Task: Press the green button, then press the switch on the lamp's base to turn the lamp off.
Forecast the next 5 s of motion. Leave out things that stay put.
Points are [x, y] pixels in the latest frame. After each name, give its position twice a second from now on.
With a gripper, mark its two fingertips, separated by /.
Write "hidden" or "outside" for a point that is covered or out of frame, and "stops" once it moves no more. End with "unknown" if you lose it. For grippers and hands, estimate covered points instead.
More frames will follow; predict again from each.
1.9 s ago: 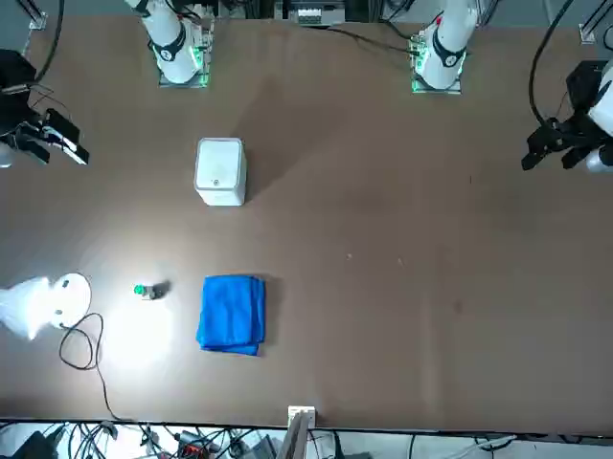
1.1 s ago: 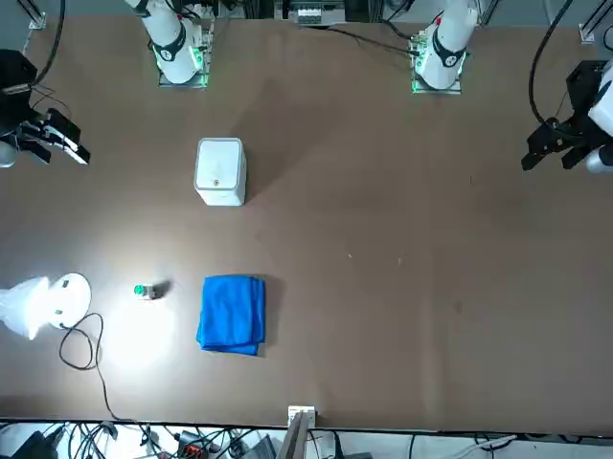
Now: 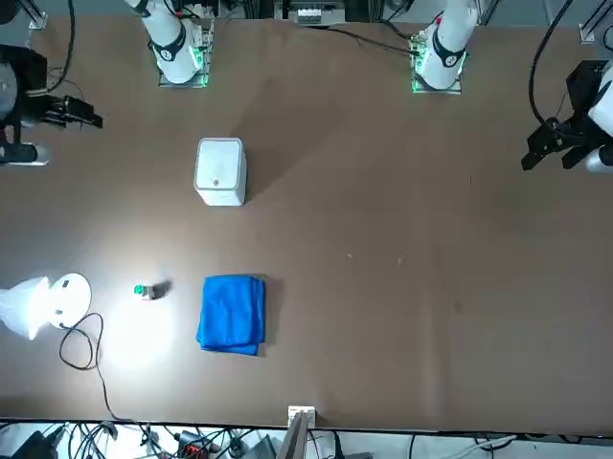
left gripper: [102, 124]/[100, 127] [102, 157]/[102, 161] [102, 221]/[100, 225] [115, 251]/[114, 254] [129, 281]/[128, 284] [137, 289]/[136, 293] [142, 290]/[141, 294] [146, 291]/[145, 295] stops

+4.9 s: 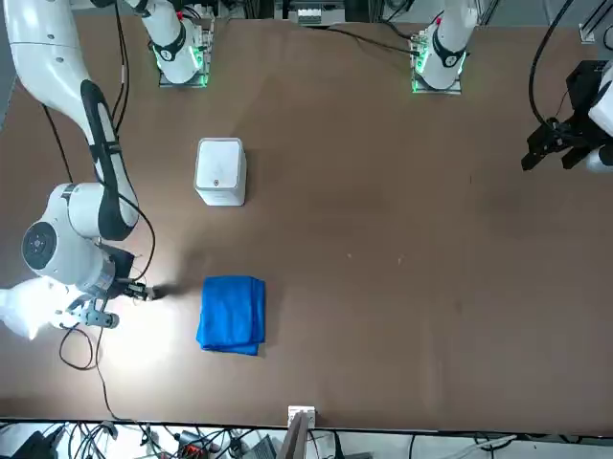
left gripper: [147, 294]/[146, 297] [147, 293]/[146, 297] [147, 292]/[146, 296] [146, 290]/[145, 294] [142, 289]/[141, 293] [128, 274]/[127, 278] [109, 242]/[108, 245] [90, 209]/[88, 213] [77, 225]/[74, 229] [71, 242]/[69, 245] [69, 259]/[67, 261]

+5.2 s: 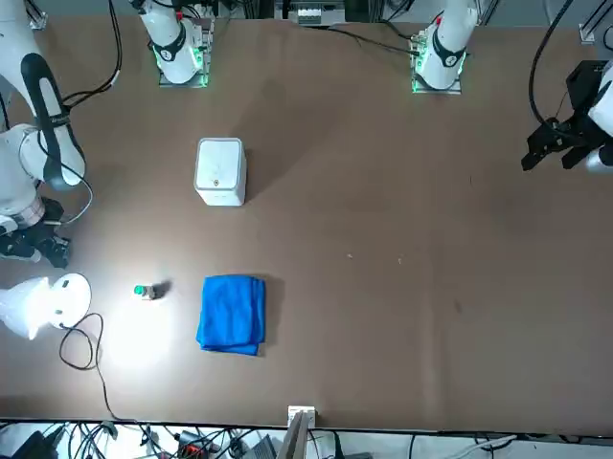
left gripper: [66, 267]/[63, 268] [71, 271]/[68, 272] [73, 278]/[70, 279] stops

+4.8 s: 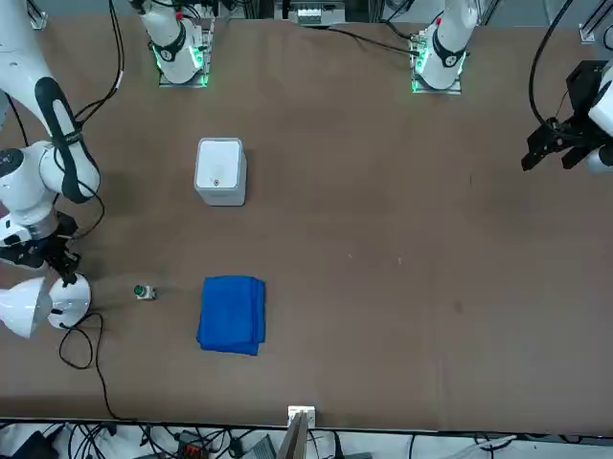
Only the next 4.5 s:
left gripper: [75, 282]/[71, 283] [72, 284]/[68, 285] [69, 260]/[66, 262] [83, 223]/[80, 226] [94, 188]/[91, 192] [78, 147]/[38, 146] [90, 152]/[51, 154] [101, 145]/[61, 150] [104, 133]/[65, 139] [104, 130]/[65, 136]

